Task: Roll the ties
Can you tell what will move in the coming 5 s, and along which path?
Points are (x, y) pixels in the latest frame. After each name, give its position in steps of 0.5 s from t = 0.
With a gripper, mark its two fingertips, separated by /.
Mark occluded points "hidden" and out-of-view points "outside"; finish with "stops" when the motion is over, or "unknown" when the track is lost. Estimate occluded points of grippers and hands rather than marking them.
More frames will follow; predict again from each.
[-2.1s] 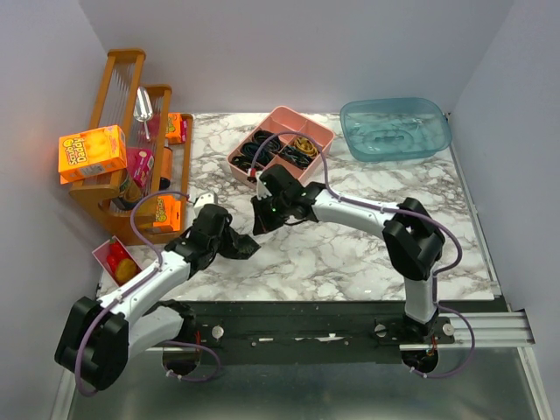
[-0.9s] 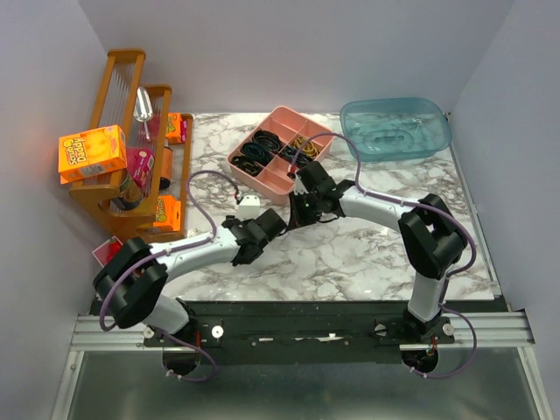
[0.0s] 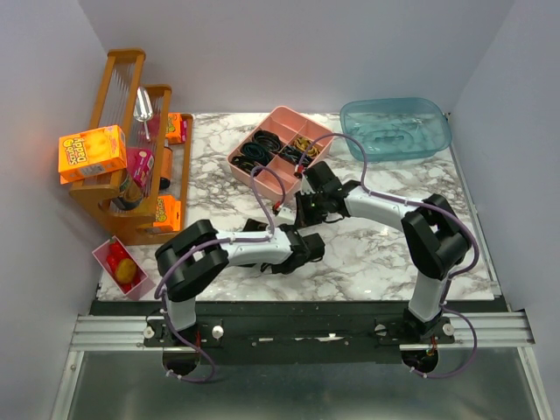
dark patterned rolled tie: (247, 251) hidden (247, 251) (247, 252) (248, 255) (250, 255) (252, 255) (255, 255) (261, 240) (267, 215) (270, 200)
robot's left gripper: (233, 243)/(257, 249) (224, 229)/(254, 226) (213, 238)/(237, 226) (216, 248)/(237, 236) (228, 255)/(246, 244) (239, 257)/(252, 248) (250, 261)/(262, 255) (255, 259)/(263, 255) (258, 243)/(265, 240) (265, 215)/(272, 213) (269, 202)/(274, 202)
robot's right gripper: (295, 227)/(295, 227) (284, 220)/(284, 220) (243, 229)/(243, 229) (247, 245)/(247, 245) (254, 252)/(254, 252) (261, 256)/(261, 256) (263, 257)/(263, 257) (265, 255)/(265, 255) (275, 210)/(283, 207) (281, 217)/(294, 210) (278, 214)/(285, 208)

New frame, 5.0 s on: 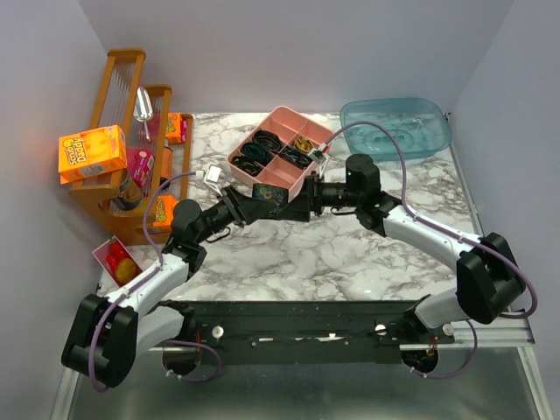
dark patterned rolled tie: (270, 200) (270, 199) (270, 199) (271, 198) (272, 197) (272, 198) (275, 200) (280, 185) (282, 163) (280, 158) (279, 146)
robot's left gripper: (269, 202)/(274, 202) (270, 201)/(274, 201) (271, 200)/(274, 201) (272, 199)/(275, 200) (272, 199)/(276, 199) (272, 199)/(277, 199) (262, 195)/(275, 195) (247, 186)/(267, 184) (243, 186)/(265, 184) (240, 187)/(261, 185) (240, 192)/(261, 191)
robot's right gripper: (278, 214)/(285, 208) (277, 214)/(285, 210) (275, 209)/(279, 205) (273, 209)/(277, 208) (273, 209)/(274, 209) (273, 209)/(274, 209) (275, 212)/(276, 212) (279, 203)/(283, 202) (283, 174)/(289, 170) (285, 169)/(290, 163) (294, 161)/(297, 152)

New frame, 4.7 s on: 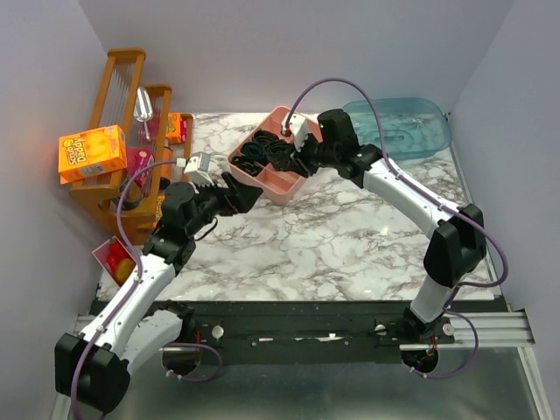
dark patterned rolled tie: (280, 156) (279, 141) (277, 135) (280, 151) (284, 166) (286, 169) (290, 177) (297, 195) (298, 203) stops
pink divided tray: (281, 154) (281, 154) (281, 154) (281, 154) (281, 154) (281, 154) (282, 160) (286, 177) (291, 186) stops
robot's left gripper: (240, 190)/(260, 188) (240, 194)/(261, 193) (241, 196)/(261, 194) (240, 198)/(260, 196) stops
robot's right gripper: (287, 167)/(292, 159) (297, 155)/(300, 146) (291, 150)/(295, 141) (289, 160)/(292, 152) (295, 174)/(297, 167) (295, 175)/(298, 167) (298, 182)/(300, 175) (307, 209)/(310, 203) (308, 210)/(312, 204) (299, 208)/(303, 201) (303, 206)/(307, 199)

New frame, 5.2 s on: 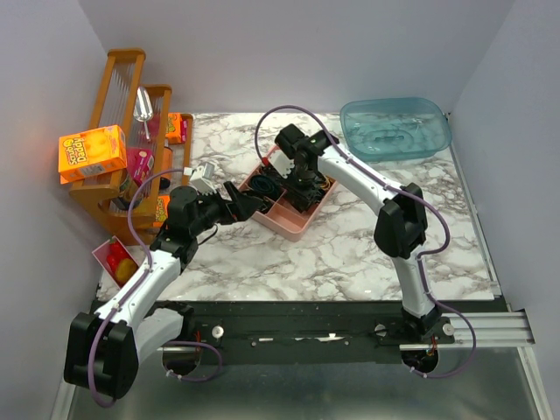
robot's left gripper: (241, 203)/(260, 201) (241, 203)/(260, 200) (241, 204)/(260, 202) (240, 204)/(259, 201) (239, 203)/(258, 201) (236, 201)/(255, 200) (235, 202)/(254, 200) (234, 203)/(254, 200) (237, 207)/(256, 204) (269, 227)/(291, 230) (268, 247)/(294, 249)
robot's right gripper: (308, 204)/(312, 197) (310, 209)/(314, 202) (309, 213)/(313, 206) (297, 213)/(310, 191) (286, 210)/(300, 188) (281, 218)/(294, 197) (280, 231)/(292, 213) (278, 233)/(290, 214) (284, 198)/(303, 176) (314, 173)/(340, 163) (317, 171)/(343, 163)

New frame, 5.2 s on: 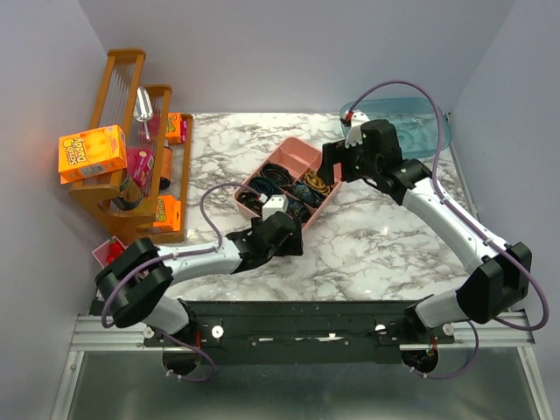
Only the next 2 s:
dark patterned rolled tie: (294, 208) hidden hidden hidden (289, 175)
pink divided tray: (289, 189) (290, 177) (288, 159) stops
robot's left gripper: (274, 242)/(301, 243) (282, 226)/(308, 225) (274, 205)/(299, 202) (263, 202)/(290, 200) (238, 183)/(269, 182)

